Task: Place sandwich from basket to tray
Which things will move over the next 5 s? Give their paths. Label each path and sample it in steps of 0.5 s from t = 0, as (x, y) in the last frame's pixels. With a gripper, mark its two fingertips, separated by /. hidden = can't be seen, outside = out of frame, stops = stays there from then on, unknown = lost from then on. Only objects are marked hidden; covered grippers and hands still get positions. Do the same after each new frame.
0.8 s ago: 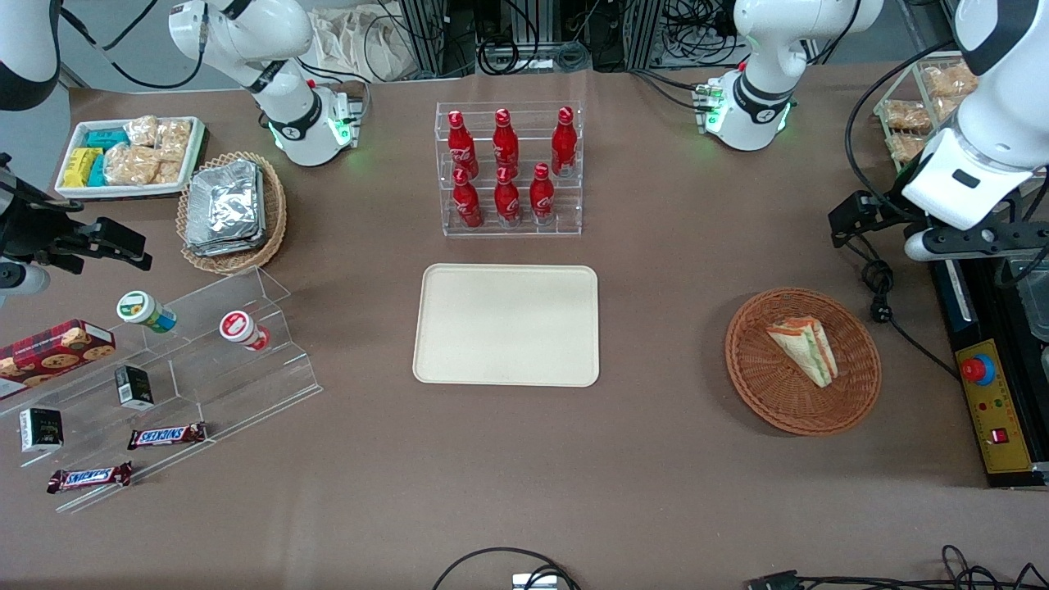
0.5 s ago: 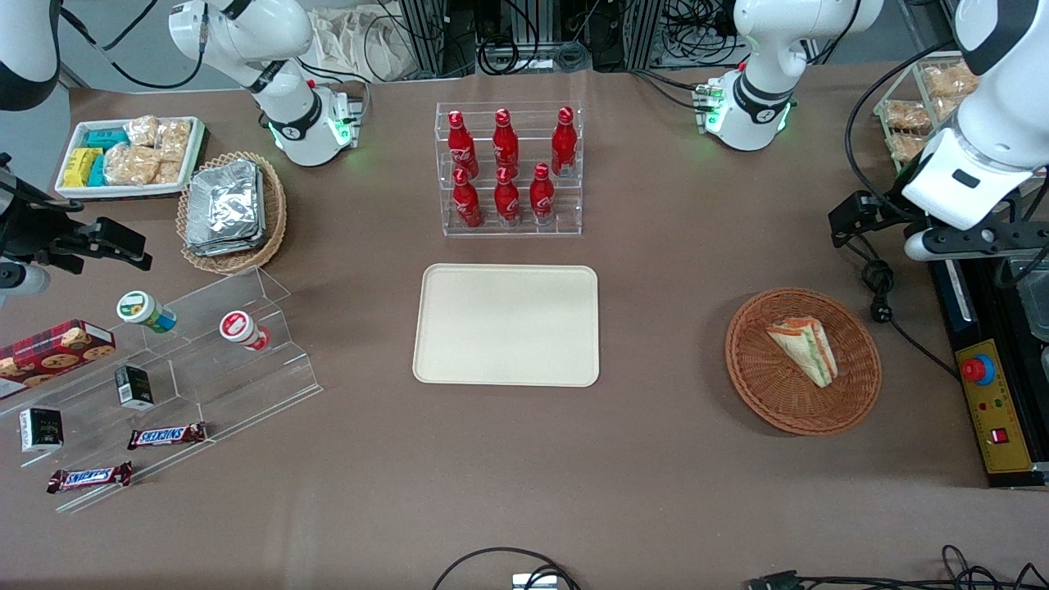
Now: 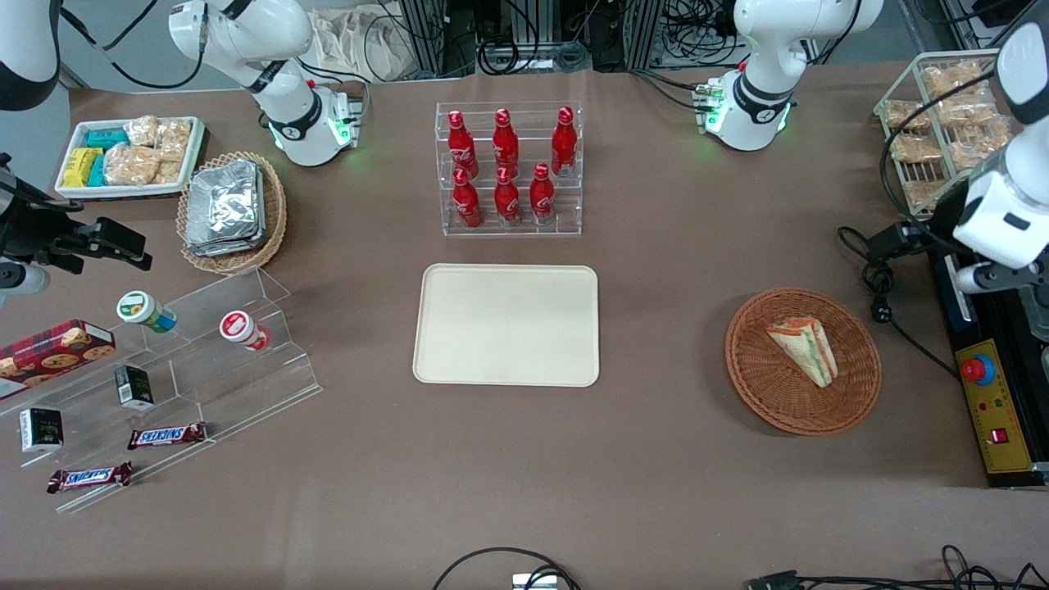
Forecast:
wrapped triangular sandwich: (805, 347) (805, 347) (805, 347) (805, 347) (805, 347) (805, 347) (805, 347) (824, 340) (839, 332) (784, 324) (696, 322)
gripper: (872, 262)/(933, 252) (833, 300)/(883, 290) (803, 325)/(844, 310) (785, 341)/(824, 325) (793, 344)/(832, 326) (784, 347)/(821, 327) (782, 345)/(812, 329) (794, 345)/(806, 338) (841, 318)/(851, 314) (758, 293)/(771, 292) (639, 280)/(648, 281)

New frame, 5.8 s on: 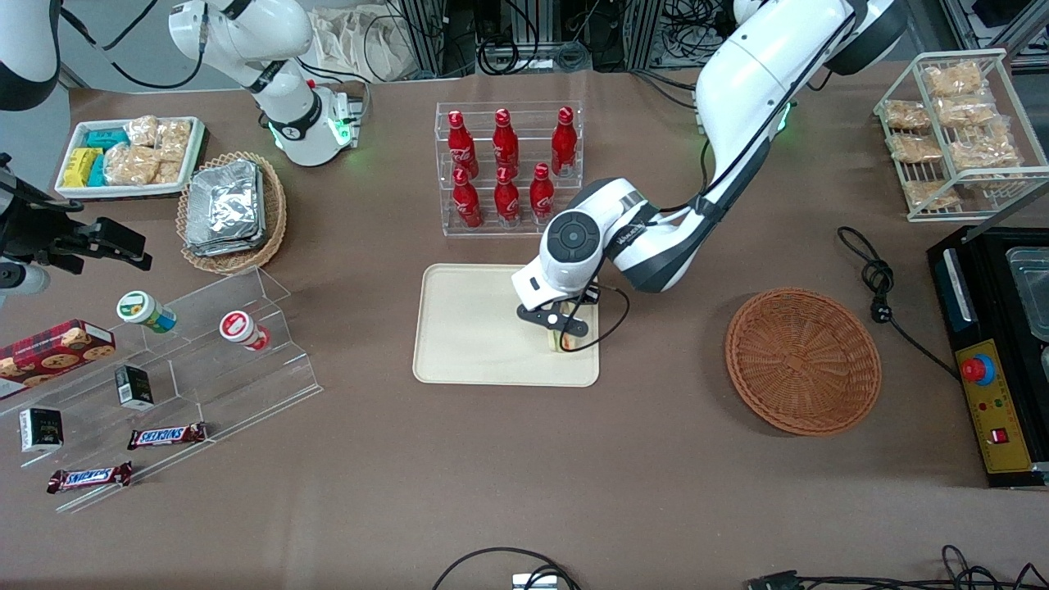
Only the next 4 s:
gripper: (559, 297)/(566, 299) (553, 295)/(580, 303) (549, 300)/(597, 304) (671, 306)/(728, 303) (794, 284)/(858, 287) (849, 279)/(916, 288) (864, 260)/(935, 268) (866, 254)/(936, 261) (868, 257)/(935, 258)

